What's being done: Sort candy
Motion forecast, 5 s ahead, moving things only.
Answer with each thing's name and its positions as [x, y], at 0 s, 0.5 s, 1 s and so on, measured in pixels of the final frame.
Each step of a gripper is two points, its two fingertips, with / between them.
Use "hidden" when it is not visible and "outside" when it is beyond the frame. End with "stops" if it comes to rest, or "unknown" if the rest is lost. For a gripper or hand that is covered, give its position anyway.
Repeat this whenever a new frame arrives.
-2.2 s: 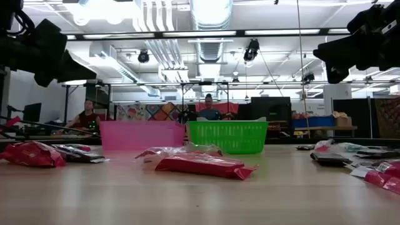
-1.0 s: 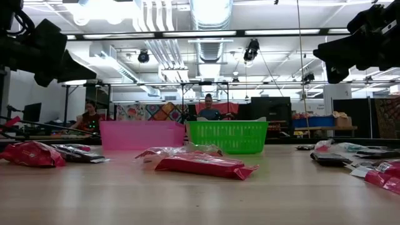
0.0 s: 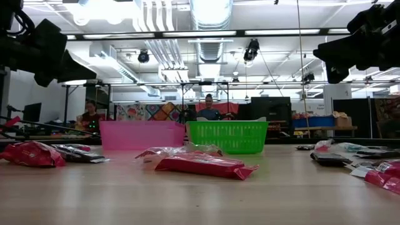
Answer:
small pink wrapped candy: hidden hidden hidden hidden hidden hidden hidden [108, 90] [145, 84] [147, 111] hidden
robot's left gripper: [95, 75]/[95, 75] [97, 64]/[97, 64] [102, 42]/[102, 42] [103, 66]/[103, 66] [53, 124]/[50, 124] [45, 143]/[40, 148] [48, 148]/[48, 148] [116, 81]/[116, 81] [149, 79]/[149, 79] [147, 113]/[147, 113] [149, 122]/[150, 123]

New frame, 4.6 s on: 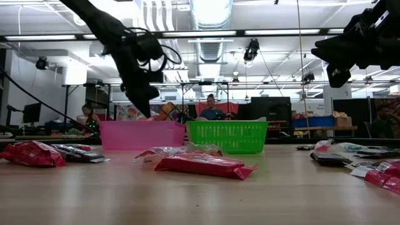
dark wrapped chocolate bar: [331, 159] [331, 159] [331, 159] [331, 159] [331, 159] [331, 159] [331, 159] [331, 159] [331, 159] [331, 159] [322, 159]
robot's left gripper: [147, 117]/[147, 117] [149, 122]/[151, 124] [153, 103]/[155, 104] [162, 54]/[163, 53] [151, 66]/[151, 64] [128, 68]/[130, 66] [125, 58]/[127, 54] stops
robot's right gripper: [314, 56]/[312, 61] [314, 56]/[312, 61] [312, 58]/[310, 63] [304, 74]/[304, 79] [298, 98]/[300, 101] [315, 117]/[318, 118] [326, 119]/[326, 120] [347, 107]/[332, 112] [346, 127]/[311, 122] [346, 162]/[308, 152] [347, 169]/[316, 163]

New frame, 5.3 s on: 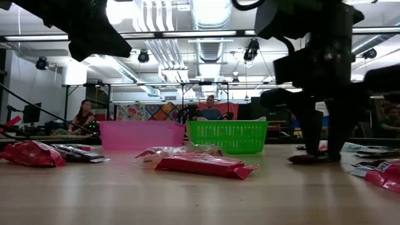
dark wrapped chocolate bar: [313, 159] [304, 157] [294, 153] [284, 145] [297, 157] [297, 157] [297, 157] [297, 157] [298, 157] [299, 156] [298, 150]
robot's left gripper: [128, 53]/[130, 50] [131, 47]/[133, 43] [132, 49]/[133, 45] [133, 55]/[135, 51] [138, 53]/[140, 48] [145, 41]/[146, 36] [150, 43]/[152, 38] [153, 36]/[154, 30] stops
robot's right gripper: [333, 170]/[320, 168] [315, 154]/[315, 154] [310, 152]/[310, 152] [291, 124]/[291, 124] [255, 55]/[255, 55] [274, 76]/[274, 76] [299, 118]/[297, 118] [305, 146]/[281, 148] [302, 168]/[283, 166] [297, 163]/[289, 163] [292, 146]/[292, 146]

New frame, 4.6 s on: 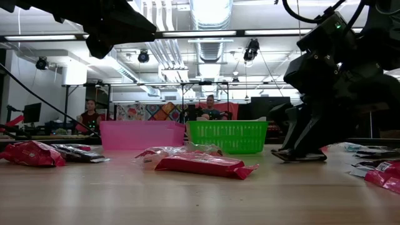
dark wrapped chocolate bar: [299, 156] [298, 148] [298, 141] [270, 106] [236, 87] [222, 116] hidden hidden hidden hidden hidden
robot's left gripper: [153, 36]/[154, 30] [153, 36]/[154, 30] [153, 36]/[154, 30] [154, 34]/[155, 28] [155, 29]/[156, 24] [155, 30]/[156, 25] [155, 30]/[156, 24] [139, 70]/[141, 65] [115, 101]/[117, 96] [99, 110]/[101, 107] [80, 108]/[78, 108]
robot's right gripper: [297, 158]/[290, 158] [291, 146]/[291, 146] [285, 133]/[285, 133] [264, 76]/[264, 76] [230, 83]/[230, 83] [217, 111]/[217, 111] [216, 109]/[216, 109] [217, 89]/[218, 92] [212, 74]/[213, 78] [213, 76]/[214, 80] [218, 82]/[219, 85]

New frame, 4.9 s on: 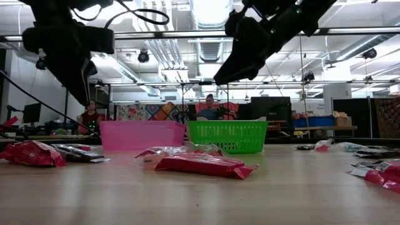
red KitKat bar: [74, 148] [74, 148] [74, 148] [74, 148] [74, 148] [73, 148] [70, 148] [69, 147] [72, 144] [90, 130] [125, 103]
robot's left gripper: [84, 105]/[82, 104] [68, 125]/[67, 127] [75, 125]/[74, 128] [85, 125]/[86, 128] [82, 133]/[83, 136] [73, 142]/[74, 146] [68, 147]/[69, 151] [69, 149]/[69, 150] [79, 139]/[79, 139] [92, 130]/[92, 130] [132, 90]/[132, 90]
robot's right gripper: [216, 80]/[217, 84] [217, 81]/[218, 85] [217, 81]/[218, 85] [220, 84]/[221, 87] [220, 84]/[221, 88] [221, 85]/[222, 89] [221, 85]/[222, 89] [221, 85]/[222, 89] [222, 85]/[223, 89] [223, 82]/[222, 87] [203, 57]/[199, 62]

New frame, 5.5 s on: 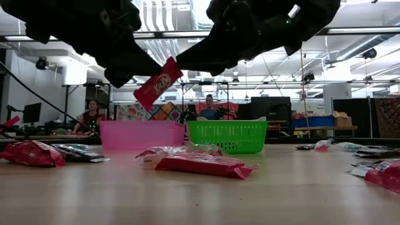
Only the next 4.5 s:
red KitKat bar: [159, 84] [173, 89] [178, 85] [178, 83] [180, 81] [194, 89] hidden hidden hidden hidden
robot's left gripper: [161, 71]/[161, 71] [176, 73]/[176, 73] [178, 70]/[178, 70] [178, 69]/[178, 69] [177, 67]/[177, 65] [159, 68]/[160, 63] [147, 79]/[150, 76] [148, 88]/[151, 86] [136, 94]/[140, 92] [98, 91]/[99, 89]
robot's right gripper: [179, 61]/[178, 67] [180, 62]/[178, 68] [181, 61]/[179, 68] [182, 65]/[180, 70] [182, 67]/[182, 68] [195, 73]/[195, 73] [226, 104]/[227, 104] [229, 107]/[233, 108] [227, 98]/[234, 100] [222, 84]/[228, 87]

